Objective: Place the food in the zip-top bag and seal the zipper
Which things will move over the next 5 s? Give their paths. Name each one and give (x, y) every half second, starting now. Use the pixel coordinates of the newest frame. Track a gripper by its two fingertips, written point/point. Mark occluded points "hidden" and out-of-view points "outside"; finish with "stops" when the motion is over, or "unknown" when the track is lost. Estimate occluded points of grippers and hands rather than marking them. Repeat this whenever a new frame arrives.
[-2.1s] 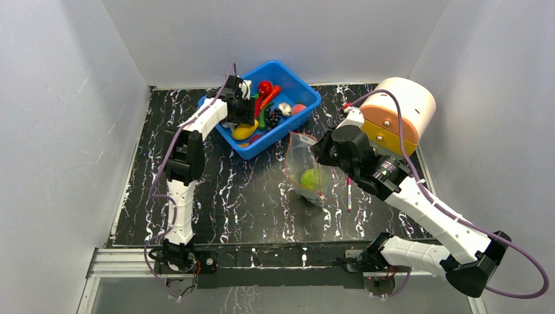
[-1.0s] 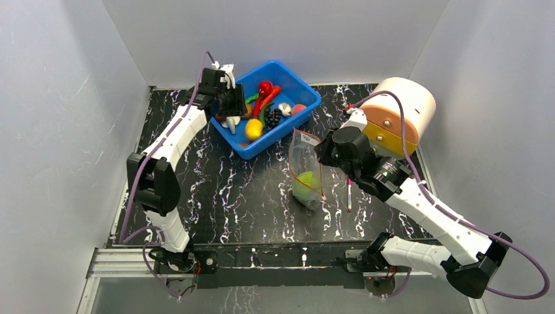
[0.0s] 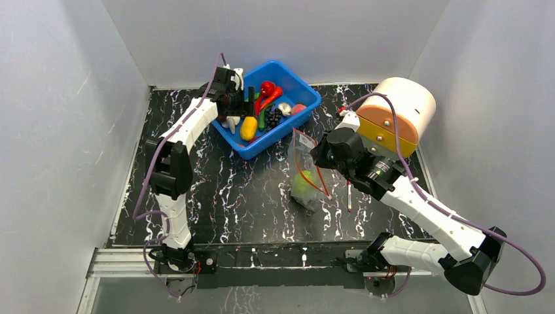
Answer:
clear zip-top bag with red zipper: (306, 170) (306, 170) (305, 170) (304, 170) (300, 168) (294, 167) (286, 162) (289, 162) (290, 163) (289, 165) (288, 167)
round green fruit: (304, 185) (304, 185) (304, 185) (304, 185) (301, 186) (301, 185) (288, 174) (294, 175) (297, 177) (294, 180) (292, 183)
yellow mango: (249, 128) (249, 129) (248, 130) (247, 128) (250, 107) (256, 112) (286, 136) (283, 142) (282, 146) (287, 153) (292, 160)
robot's left gripper: (237, 114)/(255, 115) (239, 122)/(256, 122) (243, 131)/(256, 132) (244, 130)/(256, 130) (246, 107)/(258, 106) (260, 123)/(268, 119) (289, 145)/(292, 141) (280, 150)/(288, 147) (278, 154)/(287, 151) (273, 148)/(289, 144) (257, 148)/(274, 149)
robot's right gripper: (312, 151)/(312, 151) (312, 151)/(312, 151) (310, 150)/(310, 150) (309, 150)/(309, 150) (301, 145)/(301, 145) (295, 140)/(295, 140) (295, 133)/(295, 133) (295, 133)/(295, 133) (292, 137)/(292, 137) (297, 138)/(297, 138) (297, 143)/(297, 143)

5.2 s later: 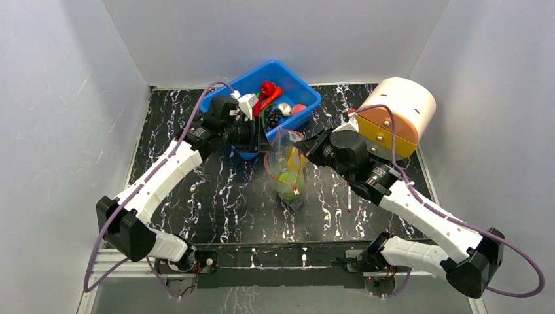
clear zip-top bag with red zipper: (287, 168) (296, 166) (304, 167) (310, 170) (310, 169) stops
round green fruit: (290, 185) (297, 188) (306, 192) (317, 194) (317, 190) (316, 191) (315, 191) stops
yellow mango: (295, 163) (301, 163) (309, 165) (318, 169) (314, 162) stops
robot's left gripper: (265, 150)/(272, 150) (279, 148)/(279, 148) (281, 144)/(281, 144) (271, 134)/(283, 134) (252, 118)/(272, 120) (240, 114)/(253, 115) (237, 108)/(253, 111) (239, 110)/(252, 113) (242, 112)/(249, 114) (242, 116)/(249, 116) (244, 109)/(251, 108)
robot's right gripper: (296, 143)/(296, 143) (300, 153)/(303, 154) (316, 157)/(316, 157) (320, 150)/(320, 150) (323, 150)/(323, 150) (322, 152)/(322, 152) (320, 151)/(320, 151) stops

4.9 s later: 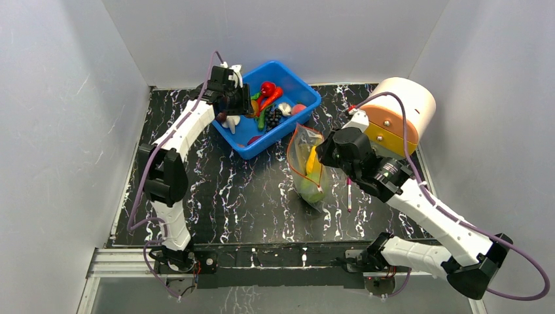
clear zip-top bag with red zipper: (309, 166) (307, 164) (304, 162) (297, 160) (296, 160) (296, 160) (300, 162) (304, 163) (302, 163) stops
round green fruit: (313, 188) (311, 188) (309, 187) (303, 182) (302, 182) (303, 183) (306, 185) (310, 188) (308, 187) (306, 185) (308, 181)
small brownish-orange fruit: (251, 107) (259, 112) (281, 127) (288, 136) (291, 150) (294, 160) (299, 162) (302, 164) (299, 164) stops
robot's left gripper: (245, 112)/(253, 112) (253, 117)/(259, 116) (272, 131)/(276, 130) (281, 141)/(286, 141) (280, 145)/(288, 143) (273, 138)/(287, 135) (260, 115)/(280, 115) (252, 112)/(271, 112) (256, 95)/(275, 98) (256, 91)/(274, 93) (259, 90)/(275, 91)
robot's right gripper: (318, 148)/(318, 148) (310, 144)/(310, 144) (308, 139)/(308, 139) (306, 138)/(306, 138) (303, 137)/(303, 137) (307, 139)/(307, 139) (316, 139)/(316, 139) (315, 144)/(315, 144) (312, 143)/(312, 143) (312, 142)/(312, 142) (309, 138)/(309, 138)

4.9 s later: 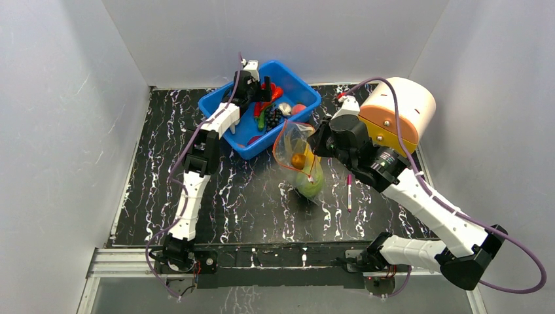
bright red apple: (269, 89) (267, 89) (270, 89) (273, 92) (275, 93) (274, 93) (274, 93) (273, 91) (271, 88) (269, 97) (271, 120)
robot's left gripper: (257, 91)/(273, 92) (262, 86)/(277, 87) (266, 87)/(272, 88) (269, 92)/(270, 92) (263, 86)/(277, 86) (265, 85)/(281, 86) (269, 90)/(284, 91) (272, 92)/(282, 92) (270, 86)/(280, 87) (265, 89)/(275, 89) (266, 104)/(275, 105)

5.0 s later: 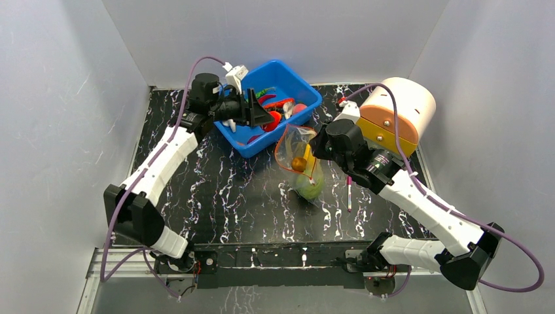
clear zip-top bag with red zipper: (302, 162) (298, 162) (296, 162) (296, 163) (296, 163) (301, 162) (309, 164) (311, 161) (310, 158) (313, 155) (313, 153)
round green fruit: (310, 185) (305, 185) (304, 185) (305, 187) (304, 187) (309, 186) (317, 188) (320, 185) (318, 181) stops
yellow mango: (310, 157) (306, 157) (306, 157) (310, 160) (309, 160) (314, 159) (319, 158) (322, 155) (319, 151) (323, 148) (322, 148)
small brownish-orange fruit: (298, 165) (295, 164) (294, 163) (294, 164) (291, 165) (297, 164) (303, 166) (307, 162) (305, 159) (309, 155) (308, 155)
bright red apple: (271, 121) (277, 138) (285, 147) (286, 159) (288, 171) (294, 171) (300, 173) (304, 170) (301, 166) (306, 162) (304, 162)
robot's left gripper: (266, 118)/(273, 120) (270, 134)/(274, 135) (281, 145)/(287, 145) (282, 148)/(291, 147) (277, 143)/(291, 143) (259, 126)/(275, 128) (230, 115)/(248, 117) (220, 103)/(238, 107) (215, 105)/(233, 109) (216, 106)/(231, 111) (220, 111)/(229, 114)
robot's right gripper: (312, 141)/(312, 141) (310, 141)/(310, 141) (306, 139)/(306, 139) (305, 142)/(305, 142) (305, 143)/(305, 143) (316, 141)/(316, 141) (323, 142)/(323, 142) (322, 140)/(322, 140) (325, 135)/(325, 135) (326, 132)/(326, 132) (327, 132)/(327, 132)

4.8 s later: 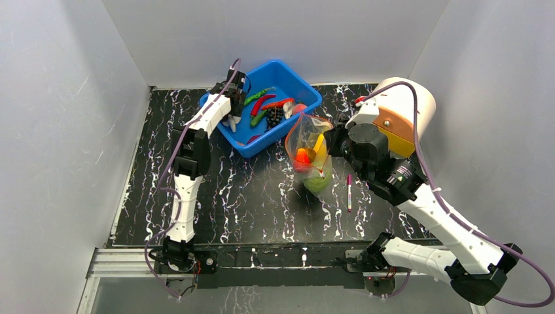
clear zip-top bag with red zipper: (311, 154) (316, 153) (314, 155) (308, 160) (302, 164) (299, 165) (296, 163) (295, 162) (296, 162) (298, 162) (303, 163)
round green fruit: (317, 179) (325, 176) (324, 179) (316, 185) (310, 188) (308, 188) (305, 187) (304, 186) (306, 186) (308, 186) (314, 184)
yellow mango: (320, 148) (326, 147) (324, 150) (316, 156) (310, 159) (309, 160) (308, 159) (307, 159) (309, 159) (311, 158) (312, 154)
small brownish-orange fruit: (306, 155) (311, 154) (310, 157) (302, 162) (296, 167) (293, 168) (291, 166) (291, 165) (291, 164) (292, 164) (296, 164)
bright red apple: (302, 162) (308, 161) (307, 164) (299, 170) (294, 175) (291, 175) (289, 173) (287, 172) (289, 172) (291, 172) (297, 172)
dark purple plum: hidden hidden hidden (238, 110) (250, 118) (264, 130) (277, 141) (287, 149) (296, 154) (304, 158) (310, 160)
robot's left gripper: (217, 109)/(231, 113) (221, 111)/(230, 114) (227, 108)/(237, 111) (231, 104)/(241, 106) (245, 113)/(254, 114) (266, 130)/(272, 129) (280, 143)/(287, 141) (285, 148)/(292, 145) (281, 149)/(294, 145) (272, 139)/(288, 140) (245, 124)/(261, 126)
robot's right gripper: (326, 132)/(326, 132) (328, 131)/(328, 131) (328, 132)/(328, 132) (320, 139)/(320, 139) (309, 143)/(309, 143) (306, 141)/(306, 141) (306, 141)/(306, 141) (305, 141)/(305, 141) (308, 141)/(308, 141) (312, 140)/(312, 140) (314, 140)/(314, 140)

